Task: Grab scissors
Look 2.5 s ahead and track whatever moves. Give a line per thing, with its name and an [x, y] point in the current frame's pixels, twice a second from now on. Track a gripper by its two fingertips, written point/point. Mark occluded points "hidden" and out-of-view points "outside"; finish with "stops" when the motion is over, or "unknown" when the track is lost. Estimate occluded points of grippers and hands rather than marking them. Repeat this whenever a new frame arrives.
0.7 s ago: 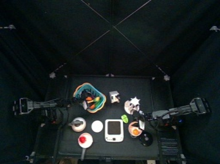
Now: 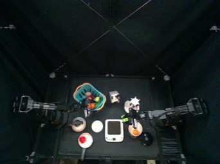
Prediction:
robot's left gripper: [98, 103]/[99, 111] [99, 106]/[99, 114] [97, 107]/[97, 116] stops
robot's right gripper: [123, 123]/[123, 117] [114, 120]/[114, 114] [115, 111]/[116, 105] [115, 109]/[116, 103] [114, 108]/[115, 102] [114, 106]/[116, 101]

